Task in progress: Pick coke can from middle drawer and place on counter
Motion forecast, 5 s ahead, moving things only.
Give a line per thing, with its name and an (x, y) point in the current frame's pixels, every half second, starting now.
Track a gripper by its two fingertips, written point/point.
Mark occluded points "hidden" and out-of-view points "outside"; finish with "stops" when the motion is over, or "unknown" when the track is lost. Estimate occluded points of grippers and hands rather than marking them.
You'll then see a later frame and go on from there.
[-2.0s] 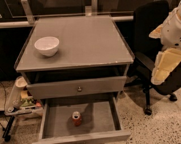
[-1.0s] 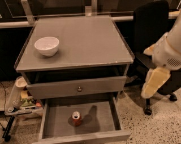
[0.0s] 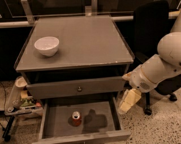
robot gripper with yellow fingers: (121, 112)/(123, 77) (110, 118)/(115, 86) (102, 122)/(109, 92) (98, 125)/(106, 96) (92, 129)/(102, 102) (86, 130)/(97, 103) (84, 130)/(95, 104) (82, 128)/(94, 104) (80, 127)/(93, 104) (75, 128)/(88, 105) (72, 129)/(84, 106)

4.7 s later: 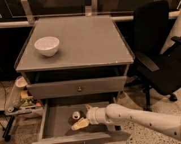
red coke can: (77, 119) (77, 119) (77, 119) (77, 119) (76, 120) (76, 120) (77, 119) (79, 117) (82, 114) (82, 113) (85, 106)
robot gripper with yellow fingers: (73, 129)/(86, 105) (71, 130)/(84, 106) (69, 131)/(81, 107) (67, 130)/(79, 108) (68, 124)/(74, 113) (69, 123)/(74, 113) (70, 120)/(76, 111) (72, 117)/(78, 109) (74, 114)/(80, 105) (74, 113)/(81, 104) (76, 105)/(83, 96)

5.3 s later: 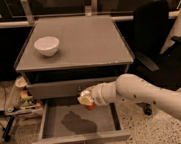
red coke can: (88, 100) (89, 97) (90, 87) (93, 73) (93, 69) (98, 55) (104, 40) (97, 41) (90, 43) (85, 44) (86, 44)
robot gripper with yellow fingers: (78, 99)/(86, 89) (79, 96)/(86, 86) (79, 86)/(88, 76) (81, 72)/(89, 62) (82, 68)/(90, 57) (88, 52)/(94, 43) (94, 36)/(99, 29) (89, 36)/(94, 30) (82, 37)/(87, 31) (78, 38)/(82, 32) (78, 39)/(82, 32)

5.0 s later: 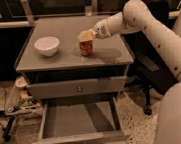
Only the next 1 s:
robot gripper with yellow fingers: (78, 39)/(82, 32) (76, 41)/(81, 34) (75, 43)/(81, 34)

